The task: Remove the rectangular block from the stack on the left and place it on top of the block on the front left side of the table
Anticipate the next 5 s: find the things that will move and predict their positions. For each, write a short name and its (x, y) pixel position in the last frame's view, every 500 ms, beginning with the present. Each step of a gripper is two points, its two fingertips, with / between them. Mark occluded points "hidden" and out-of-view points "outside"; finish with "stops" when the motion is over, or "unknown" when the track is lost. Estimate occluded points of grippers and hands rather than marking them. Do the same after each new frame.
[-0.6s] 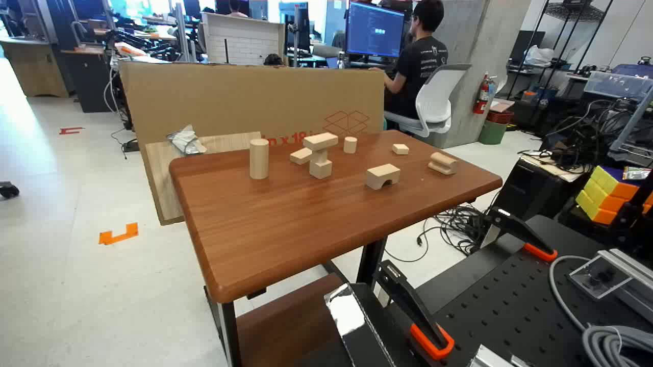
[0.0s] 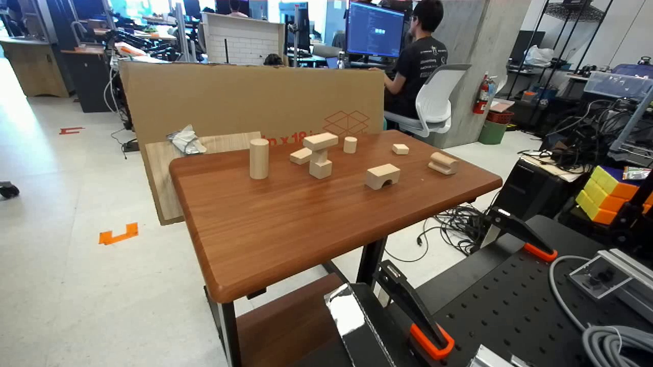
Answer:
gripper: outside outside (473, 34)/(451, 34) (397, 71)/(370, 76) (363, 86)/(331, 91) (347, 99)/(313, 105) (339, 110)/(304, 120) (337, 120)/(303, 132) (339, 129)/(305, 141) (335, 138)/(306, 150) (332, 141)/(309, 151)

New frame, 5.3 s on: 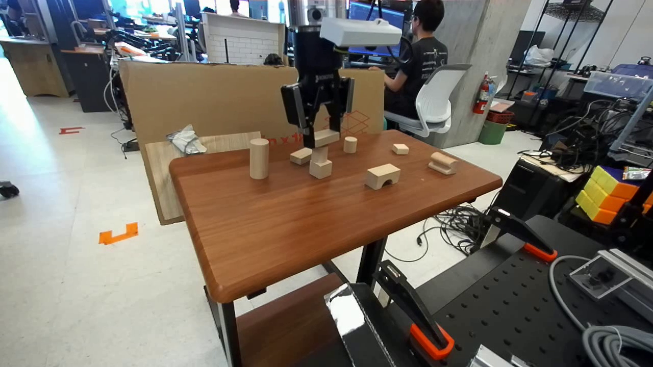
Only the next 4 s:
rectangular wooden block: (322, 139) (351, 136) (371, 148) (390, 161) (390, 162) (389, 161) (388, 165) stops
gripper: (334, 139)/(311, 148) (361, 135)/(340, 144) (389, 155)/(370, 165) (401, 162)/(383, 172) (401, 162)/(383, 172) (399, 161)/(380, 171) (399, 165)/(380, 175) (395, 157)/(368, 170) (401, 140)/(372, 151)

